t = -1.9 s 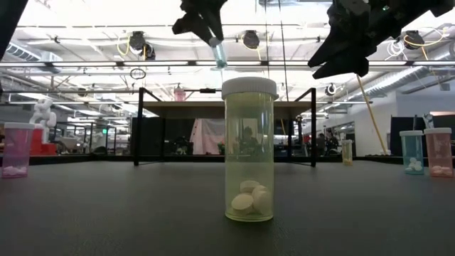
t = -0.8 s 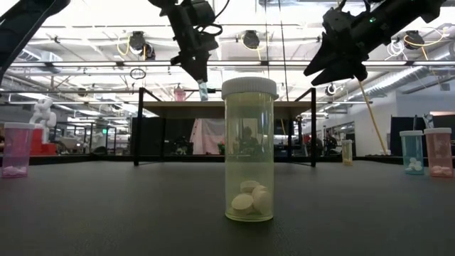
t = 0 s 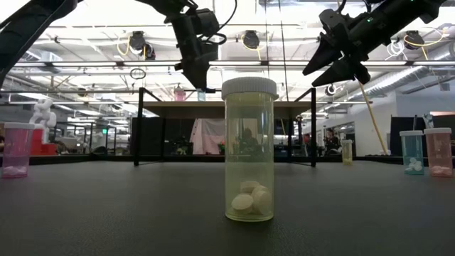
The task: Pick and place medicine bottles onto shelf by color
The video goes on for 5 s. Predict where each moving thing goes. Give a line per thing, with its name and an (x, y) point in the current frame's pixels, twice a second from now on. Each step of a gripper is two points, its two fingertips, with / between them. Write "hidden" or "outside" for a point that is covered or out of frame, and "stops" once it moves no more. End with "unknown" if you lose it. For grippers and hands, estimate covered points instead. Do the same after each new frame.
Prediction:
left gripper: (198, 90)/(205, 90) (198, 90)/(205, 90) (198, 90)/(205, 90) (198, 90)/(206, 90) (198, 90)/(206, 90) (198, 90)/(207, 90) (197, 89)/(207, 89) (197, 87)/(206, 87) (208, 36)/(213, 29) outside outside
right gripper: (303, 73)/(312, 85) (303, 73)/(312, 85) (303, 73)/(312, 85) (303, 73)/(312, 85) (303, 73)/(312, 85) (303, 73)/(312, 85) (303, 73)/(312, 85) (303, 73)/(312, 85) (303, 74)/(313, 88) (308, 70)/(316, 85) (323, 71)/(327, 88)

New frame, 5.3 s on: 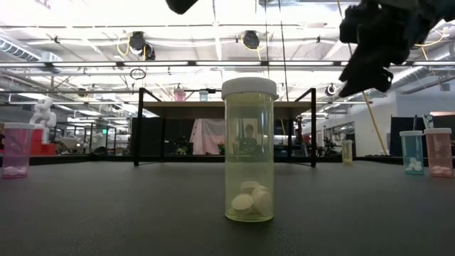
yellow pill bottle: (250, 149) (250, 149) (250, 148) (254, 132) (266, 67) (237, 51) (237, 67) (237, 82) (235, 94) (231, 95) (236, 95)
left gripper: (181, 14)/(198, 0) (238, 92)/(270, 30) (230, 112)/(258, 77) (240, 102)/(256, 81) (257, 55)/(270, 30) (233, 46)/(241, 36) (233, 62)/(241, 55) (234, 78)/(242, 73) (232, 91)/(239, 89) (228, 93)/(235, 91) (233, 94)/(240, 91)
right gripper: (340, 79)/(339, 95) (362, 93)/(360, 110) (361, 89)/(360, 107) (358, 85)/(356, 103) (347, 81)/(347, 100) (324, 76)/(329, 95) (317, 83)/(324, 100) (310, 90)/(320, 104) (304, 95)/(316, 108) stops

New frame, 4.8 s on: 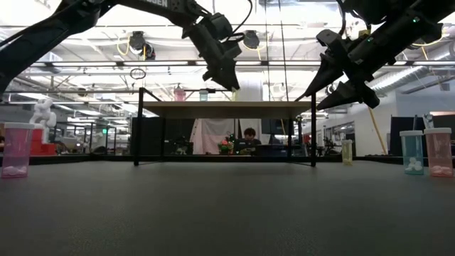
left gripper: (232, 92)/(240, 89) (235, 97)/(242, 94) (234, 98)/(243, 95) (234, 98)/(243, 94) (228, 81)/(237, 76) (221, 62)/(230, 57) (220, 59)/(229, 55) (224, 50)/(231, 44) (223, 48)/(231, 43) (228, 41)/(235, 35) (235, 25)/(240, 18)

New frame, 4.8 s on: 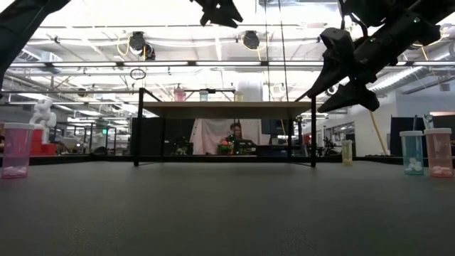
left gripper: (237, 28)/(242, 21) (232, 20)/(237, 13) (190, 12)/(195, 4) (165, 23)/(170, 16) (131, 33)/(138, 23) (97, 43)/(105, 29) (56, 70)/(68, 56) (50, 74)/(62, 58) (66, 66)/(77, 44) (239, 47)/(248, 19) (343, 32)/(343, 11)
right gripper: (307, 96)/(318, 111) (311, 98)/(321, 113) (308, 98)/(319, 112) (303, 95)/(316, 108) (302, 88)/(312, 102) (301, 80)/(309, 96) (303, 74)/(308, 91) (305, 72)/(310, 89) (305, 72)/(310, 89) (306, 47)/(310, 63) (316, 10)/(323, 0)

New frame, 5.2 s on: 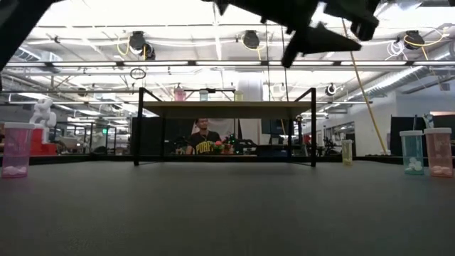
left gripper: (361, 48)/(378, 23) (382, 61)/(399, 43) (425, 97)/(412, 92) (421, 121)/(421, 115) (419, 131)/(426, 125) (420, 136)/(426, 128) (422, 137)/(426, 128) (424, 134)/(425, 126) (424, 132)/(424, 126) stops
right gripper: (324, 11)/(330, 0) (325, 6)/(331, 0) (330, 0)/(334, 0) (334, 0)/(337, 0) (336, 0)/(338, 0) (335, 0)/(338, 0) (333, 0)/(337, 0) (332, 0)/(336, 0) (330, 0)/(335, 0) stops

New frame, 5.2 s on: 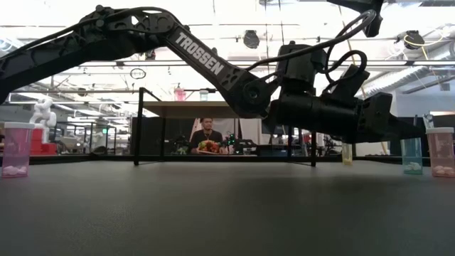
teal pill bottle: (412, 152) (412, 152) (388, 109) (362, 68) (326, 49) (277, 56) (234, 73) (220, 83) (205, 94) (202, 93) (198, 92)
left gripper: (423, 135)/(422, 129) (423, 135)/(422, 129) (397, 93)/(395, 89) (369, 53)/(366, 50) (332, 34)/(330, 31) (284, 44)/(280, 42) (240, 62)/(237, 60) (226, 74)/(222, 72) (212, 86)/(208, 85) (207, 84)/(203, 83) (203, 82)/(199, 81)
right gripper: (327, 1)/(333, 0) (327, 1)/(333, 0) outside outside outside outside outside outside (341, 0)/(348, 0) stops

